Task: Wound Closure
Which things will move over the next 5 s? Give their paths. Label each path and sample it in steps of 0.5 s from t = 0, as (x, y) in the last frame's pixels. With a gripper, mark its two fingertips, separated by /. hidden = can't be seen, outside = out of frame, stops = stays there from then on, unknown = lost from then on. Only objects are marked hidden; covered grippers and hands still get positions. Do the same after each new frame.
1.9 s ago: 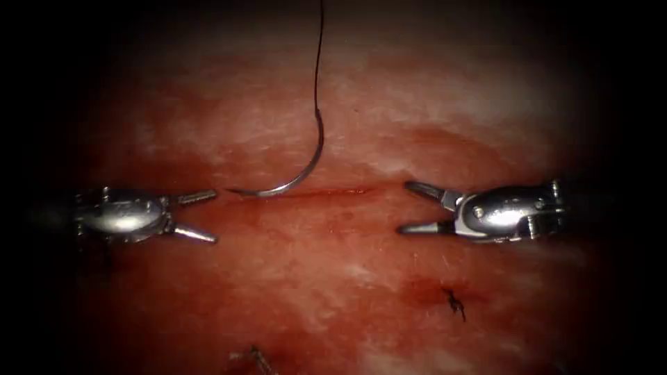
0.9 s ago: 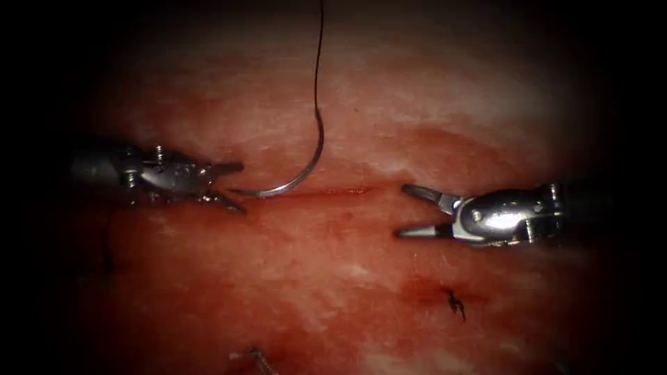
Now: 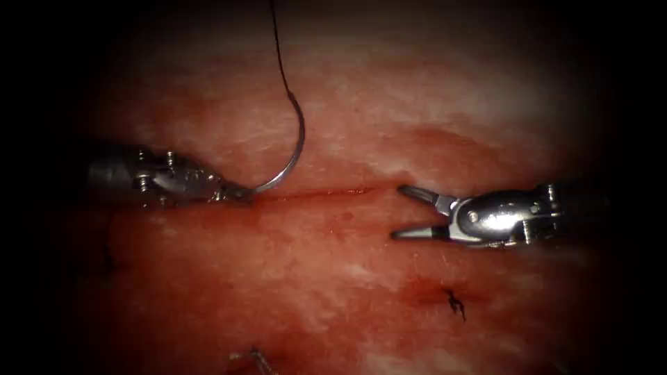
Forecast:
curved suture needle: (283, 156) (286, 176) (282, 179) (278, 182) (276, 184) (277, 184) (275, 189) (283, 190) (289, 192) (283, 201) (278, 206)
left gripper: (252, 192)/(251, 198) (248, 209)/(247, 220) (244, 207)/(245, 217) (241, 205)/(242, 215) (239, 203)/(241, 214) (240, 204)/(242, 216) (229, 178)/(238, 236) (240, 176)/(241, 236) (252, 174)/(245, 234) (272, 176)/(258, 224) (278, 197)/(258, 230)
right gripper: (398, 189)/(391, 235) (368, 193)/(363, 216) (347, 177)/(342, 205) (326, 161)/(322, 195) (308, 151)/(302, 189) (295, 152)/(285, 189) (282, 162)/(280, 174) (292, 163)/(290, 178) (300, 165)/(298, 183) (298, 175)/(300, 194) (293, 185)/(296, 202)

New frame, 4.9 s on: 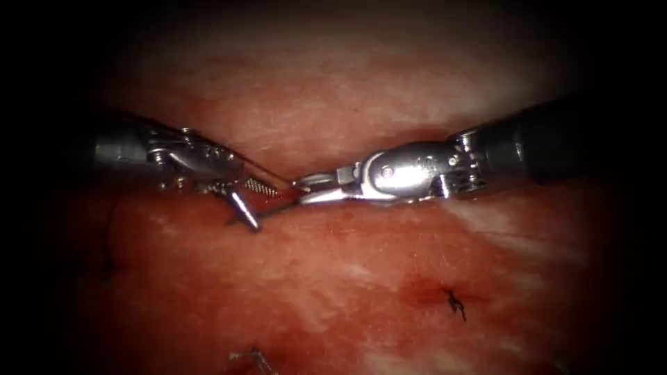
curved suture needle: (279, 204) (273, 211) (270, 214) (273, 207) (282, 195) (289, 187) (296, 182) (298, 183) (304, 174) (320, 151) (297, 139)
left gripper: (278, 194)/(257, 229) (278, 209)/(259, 232) (279, 218)/(267, 232) (285, 216)/(280, 225) (296, 203)/(293, 212) (304, 193)/(302, 201) (310, 186)/(309, 194) (312, 187)/(311, 195) (294, 187)/(295, 204) (251, 185)/(255, 226) (271, 226)/(275, 266)
right gripper: (294, 183)/(297, 201) (289, 190)/(293, 208) (287, 174)/(290, 214) (289, 154)/(290, 211) (302, 140)/(291, 194) (314, 127)/(292, 180) (315, 123)/(290, 175) (301, 135)/(286, 176) (302, 136)/(294, 157) (316, 113)/(311, 133) (290, 100)/(287, 121)

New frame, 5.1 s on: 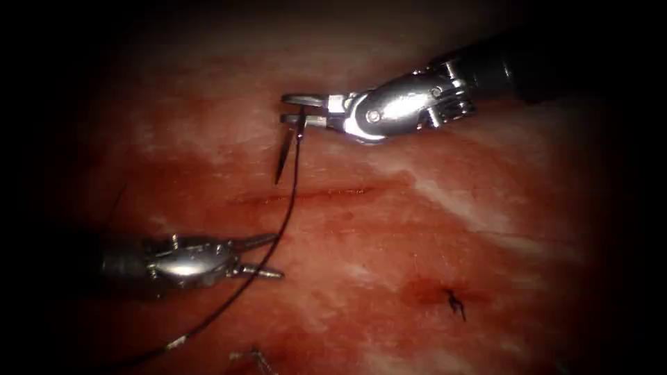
curved suture needle: (291, 138) (272, 150) (262, 154) (263, 156) (260, 153) (256, 150) (251, 147) (248, 152) (249, 159) (254, 175) (257, 185)
left gripper: (278, 236)/(282, 275) (288, 236)/(295, 274) (291, 233)/(298, 269) (295, 231)/(301, 267) (296, 233)/(302, 267) (297, 233)/(302, 267) (297, 233)/(302, 267) (293, 233)/(298, 267) (286, 233)/(291, 267) (274, 215)/(278, 243) (276, 232)/(279, 257)
right gripper: (282, 98)/(280, 119) (257, 112)/(257, 131) (242, 119)/(244, 138) (241, 125)/(244, 142) (238, 124)/(242, 141) (235, 122)/(239, 139) (230, 120)/(233, 137) (226, 126)/(231, 141) (227, 133)/(231, 148) (232, 149)/(238, 164) (233, 156)/(238, 171)

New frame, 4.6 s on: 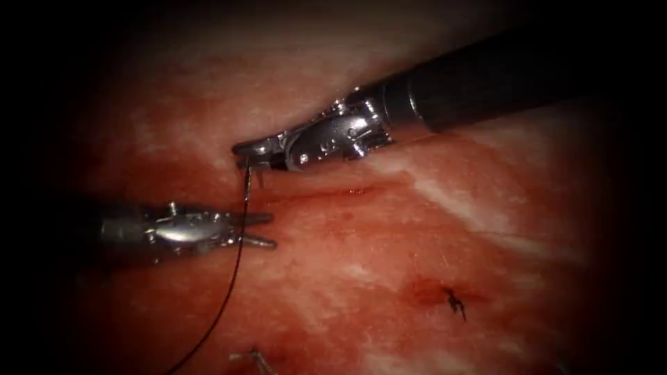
curved suture needle: (255, 175) (257, 187) (260, 216) (266, 228) (277, 228) (269, 212) (260, 197) (251, 181) (249, 173) (246, 164) (243, 162)
left gripper: (273, 217)/(276, 246) (277, 235)/(279, 259) (273, 239)/(275, 264) (268, 239)/(271, 264) stops
right gripper: (232, 149)/(238, 164) (233, 158)/(239, 173) (241, 192)/(246, 205) (248, 202)/(253, 215) (262, 206)/(267, 220) (252, 190)/(258, 203) (243, 174)/(249, 187) (233, 157)/(240, 171) (232, 146)/(236, 161) (231, 136)/(233, 151) (223, 130)/(223, 143)

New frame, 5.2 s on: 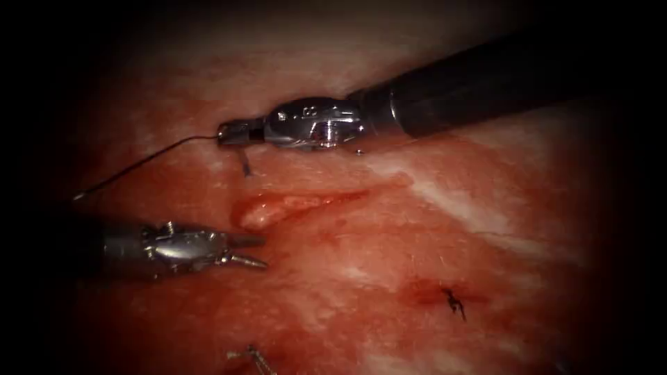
curved suture needle: (242, 161) (241, 159) (242, 173) (243, 171) (245, 162) (245, 159) (245, 157) (240, 164) (241, 172) (246, 181) (250, 192)
right gripper: (219, 128)/(219, 141) (218, 121)/(217, 135) (216, 130)/(215, 145) (216, 127)/(213, 143) (218, 116)/(216, 132) (219, 111)/(217, 127) (222, 108)/(219, 121) (215, 117)/(211, 128) (216, 130)/(212, 140) (221, 146)/(217, 155) (224, 159)/(221, 170)

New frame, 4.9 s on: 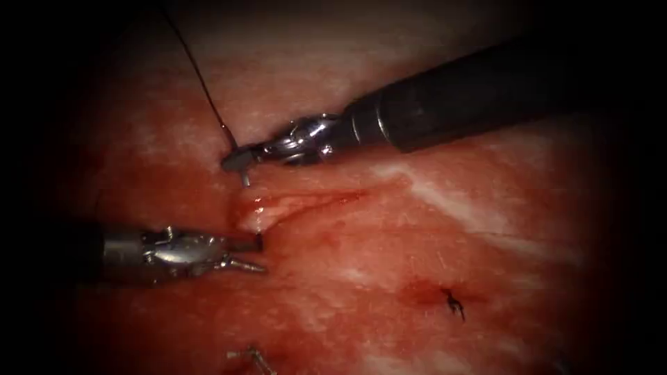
curved suture needle: (249, 189) (253, 205) (254, 199) (251, 197) (252, 210) (255, 229) (261, 218) (261, 215) (262, 213) (262, 211) (265, 228)
left gripper: (263, 246)/(267, 272) (263, 246)/(267, 271) (262, 247)/(266, 271) (260, 247)/(265, 271) (257, 248)/(262, 272) (252, 246)/(254, 277) (240, 237)/(242, 294) (246, 232)/(253, 283) (257, 228)/(268, 275) (276, 226)/(289, 274) (277, 247)/(283, 269)
right gripper: (225, 158)/(222, 167) (221, 164)/(216, 184) (223, 145)/(219, 182) (222, 141)/(219, 154) (232, 156)/(229, 169) (242, 170)/(238, 185) (268, 139)/(258, 163) (277, 134)/(268, 159) stops

